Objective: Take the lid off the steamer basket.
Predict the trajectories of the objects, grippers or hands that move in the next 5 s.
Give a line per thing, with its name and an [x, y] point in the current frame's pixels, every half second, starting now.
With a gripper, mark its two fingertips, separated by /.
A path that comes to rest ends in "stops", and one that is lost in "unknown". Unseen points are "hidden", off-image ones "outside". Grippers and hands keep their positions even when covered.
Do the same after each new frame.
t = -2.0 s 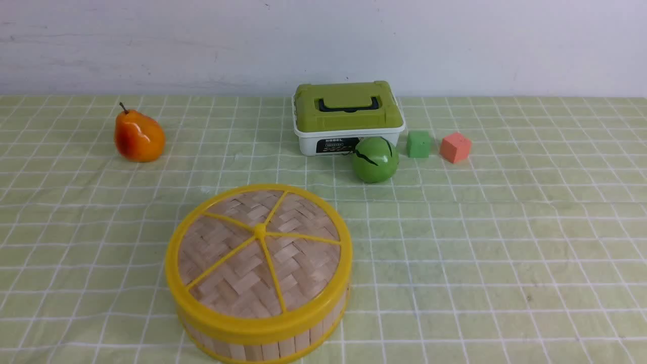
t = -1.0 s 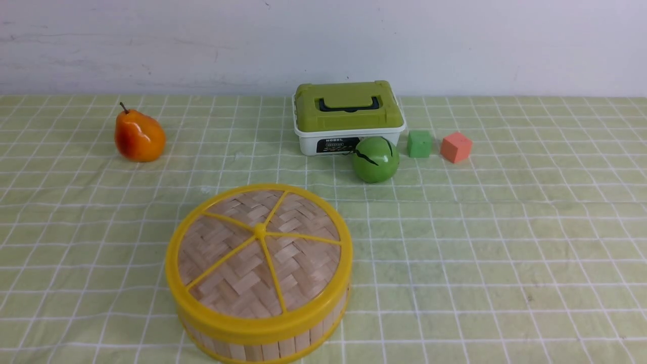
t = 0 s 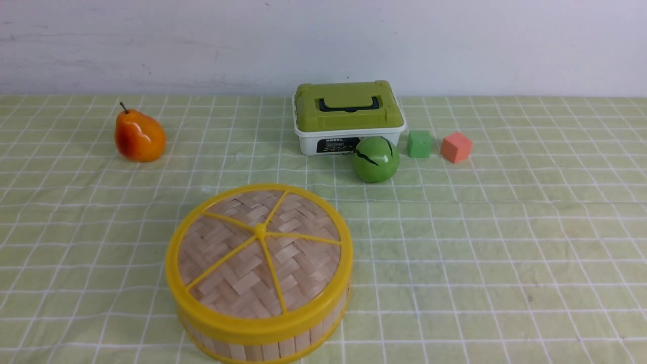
yellow-rimmed woven steamer lid: [260, 260] [260, 260] [260, 260] [260, 260] [260, 260] [260, 260] [260, 260] [289, 239] [434, 136] [470, 201] [476, 287]
robot's right gripper: outside outside outside outside [390, 149]/[392, 147] [237, 220]/[265, 201] [234, 238]/[254, 223] [241, 231]/[247, 226] [379, 55]/[387, 51] [484, 225]/[491, 223] [460, 251]/[481, 248]

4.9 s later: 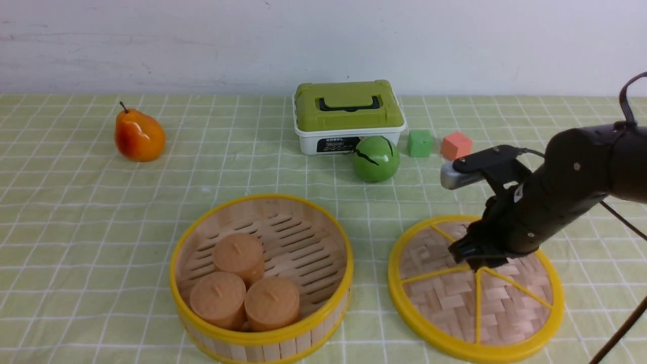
robot's right gripper: [463, 255]/[477, 253] [528, 153]/[560, 147] outside outside outside outside outside stops

